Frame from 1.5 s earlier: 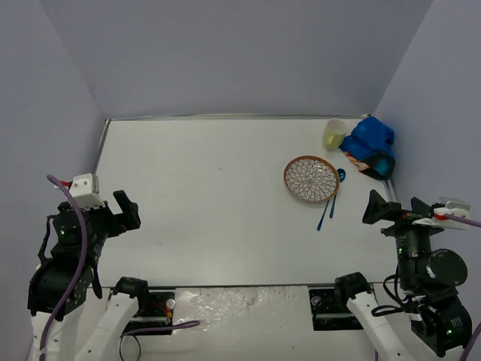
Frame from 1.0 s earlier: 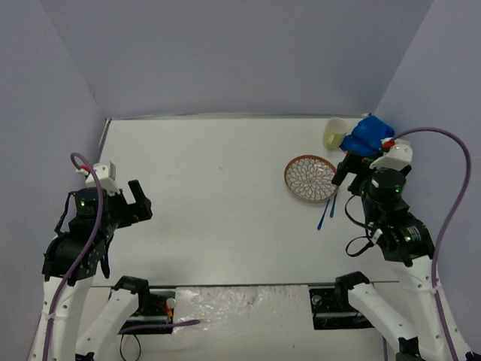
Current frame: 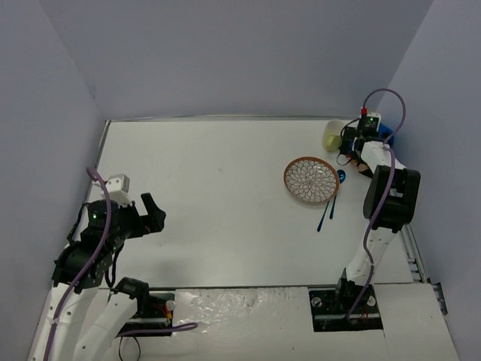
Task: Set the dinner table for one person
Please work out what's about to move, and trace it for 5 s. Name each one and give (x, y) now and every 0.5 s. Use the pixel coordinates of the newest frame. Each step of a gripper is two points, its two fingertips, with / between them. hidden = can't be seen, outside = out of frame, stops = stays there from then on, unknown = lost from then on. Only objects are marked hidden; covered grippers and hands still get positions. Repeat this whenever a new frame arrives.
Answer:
blue Mickey placemat: (368, 147) (368, 147) (368, 147) (332, 135) (284, 118) (183, 144) (199, 194) (201, 198) stops
robot's left gripper: (135, 217)/(165, 212) (135, 218)/(165, 212) (136, 219)/(165, 213) (133, 218)/(163, 212) (130, 212)/(161, 205) (124, 208)/(154, 198) (136, 238)/(163, 224) (146, 244)/(170, 228) stops
robot's right gripper: (349, 152)/(375, 156) (352, 158)/(377, 161) (360, 160)/(365, 160) (376, 146)/(378, 147) (312, 81)/(315, 81) (197, 124)/(199, 123) (232, 224)/(244, 217) (212, 225)/(224, 208) (208, 241)/(214, 227) (206, 245)/(213, 232) (208, 238)/(209, 237)

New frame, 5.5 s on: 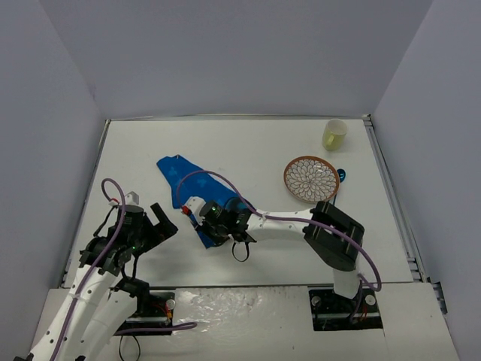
blue Mickey placemat: (202, 199) (207, 200) (209, 199) (210, 199) (211, 199) (212, 197) (213, 195) (215, 189) (209, 188) (184, 162) (182, 125)
robot's left gripper: (151, 243)/(176, 229) (174, 242)/(194, 229) (197, 240)/(216, 232) (199, 242)/(217, 235) (199, 243)/(214, 237) (203, 241)/(212, 238) (202, 238)/(203, 238) (150, 215)/(151, 214) (120, 185)/(122, 184) (107, 125)/(109, 124) (99, 93)/(101, 92)
robot's right gripper: (208, 234)/(209, 233) (216, 201)/(217, 200) (227, 190)/(229, 189) (239, 185)/(240, 185) (242, 186)/(243, 185) (244, 186)/(245, 185) (250, 179)/(251, 179) (273, 172)/(275, 172) (277, 168)/(279, 168) (268, 114)/(270, 114) (260, 87)/(262, 88)

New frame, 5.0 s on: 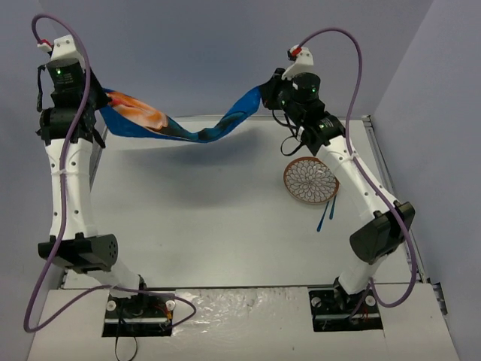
blue Mickey placemat: (180, 122) (198, 164) (196, 172) (193, 174) (192, 174) (192, 174) (188, 172) (185, 166) stops
robot's left gripper: (99, 93)/(101, 92) (127, 178)/(128, 177) (116, 193)/(117, 192) (94, 202)/(117, 191) (115, 194)/(137, 181) (128, 192)/(147, 181) (119, 180)/(138, 169) (115, 172)/(133, 161) (115, 176)/(135, 166) (121, 175)/(142, 164) (127, 188)/(146, 178)
robot's right gripper: (260, 87)/(262, 88) (266, 183)/(268, 183) (263, 204)/(264, 204) (264, 189)/(283, 187) (248, 193)/(264, 189) (246, 202)/(260, 199) (237, 193)/(252, 190) (233, 190)/(248, 188) (239, 195)/(255, 191) (236, 195)/(252, 191) (243, 204)/(258, 200)

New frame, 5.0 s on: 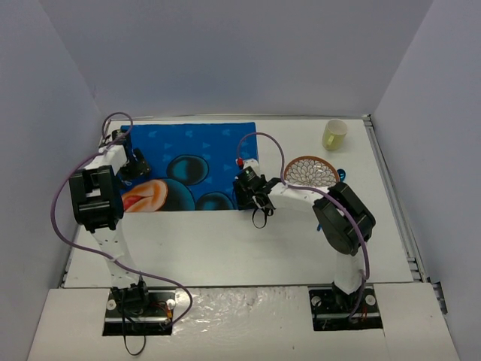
patterned plate with brown rim: (311, 179) (311, 179) (311, 179) (311, 179) (310, 178) (308, 175) (287, 171) (238, 151) (204, 147) (195, 153) (188, 158)
robot's left gripper: (127, 188)/(146, 178) (118, 174)/(141, 161) (142, 181)/(170, 174) (145, 201)/(172, 196) (142, 200)/(169, 195) (141, 200)/(169, 195) (148, 183)/(175, 177) (146, 183)/(174, 176) (132, 205)/(161, 197) (128, 212)/(157, 203) (127, 212)/(156, 203)
robot's right gripper: (243, 204)/(258, 200) (257, 171)/(280, 172) (306, 190)/(327, 206) (312, 186)/(324, 203) (314, 190)/(320, 201) (318, 192)/(319, 194) (310, 182)/(312, 184) (261, 154)/(262, 155) (223, 152)/(225, 153) (214, 157)/(215, 158) (208, 163)/(209, 164)

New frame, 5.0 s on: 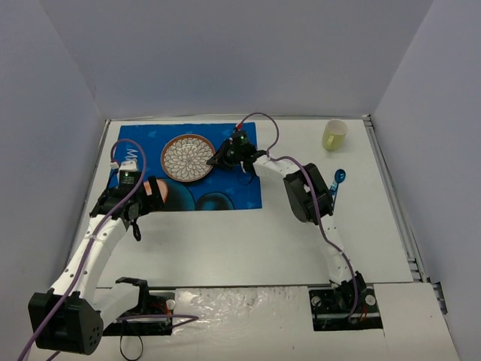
pale yellow mug: (334, 135) (334, 135) (334, 135) (334, 135) (334, 135) (334, 135) (334, 135) (334, 134) (302, 128) (258, 117) (243, 120)
robot's right gripper: (208, 163)/(209, 164) (206, 165)/(208, 166) (202, 165)/(208, 170) (222, 154)/(238, 160) (304, 129)/(329, 135) (322, 142)/(342, 148) (327, 136)/(338, 139) (333, 139)/(336, 140) (310, 137)/(313, 136) (251, 118)/(254, 117) (246, 130)/(249, 129)

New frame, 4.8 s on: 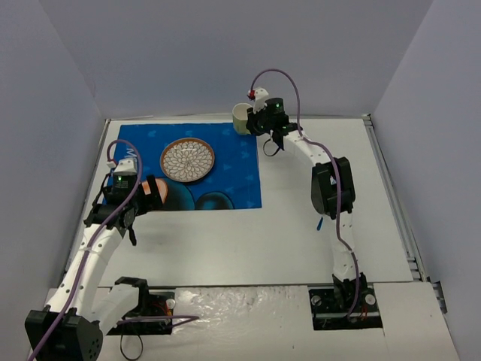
blue spoon: hidden hidden hidden (337, 192) (337, 192) (337, 192) (336, 192) (337, 190) (339, 189) (341, 189) (328, 173)
robot's left gripper: (127, 208)/(156, 200) (127, 208)/(156, 200) (127, 208)/(156, 200) (128, 208)/(157, 200) (132, 210)/(161, 204) (130, 208)/(159, 202) (131, 208)/(160, 202) (136, 208)/(165, 202) stops
robot's right gripper: (247, 127)/(250, 125) (244, 127)/(247, 125) (243, 133)/(248, 131) (265, 131)/(286, 127) (342, 182)/(357, 191) (342, 194)/(350, 200) (337, 196)/(344, 201) (337, 195)/(344, 199) (339, 190)/(345, 193) (342, 186)/(344, 187) (328, 167)/(330, 167)

